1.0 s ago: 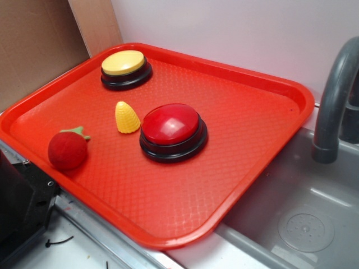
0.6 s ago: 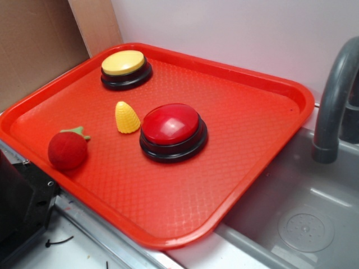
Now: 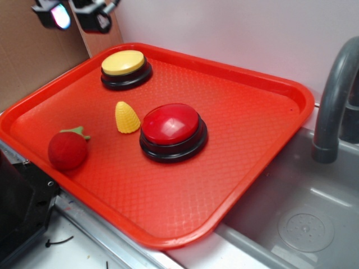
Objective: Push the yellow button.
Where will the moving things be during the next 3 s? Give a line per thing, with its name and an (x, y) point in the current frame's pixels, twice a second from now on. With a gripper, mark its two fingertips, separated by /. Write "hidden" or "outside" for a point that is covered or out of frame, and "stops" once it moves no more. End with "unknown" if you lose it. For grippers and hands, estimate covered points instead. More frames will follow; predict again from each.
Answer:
robot's right gripper: (61, 27)/(96, 29) (81, 47)/(112, 54) (101, 62)/(130, 70) (102, 67)/(131, 75) (89, 49)/(120, 54) (73, 29)/(107, 35) (58, 21)/(93, 25)

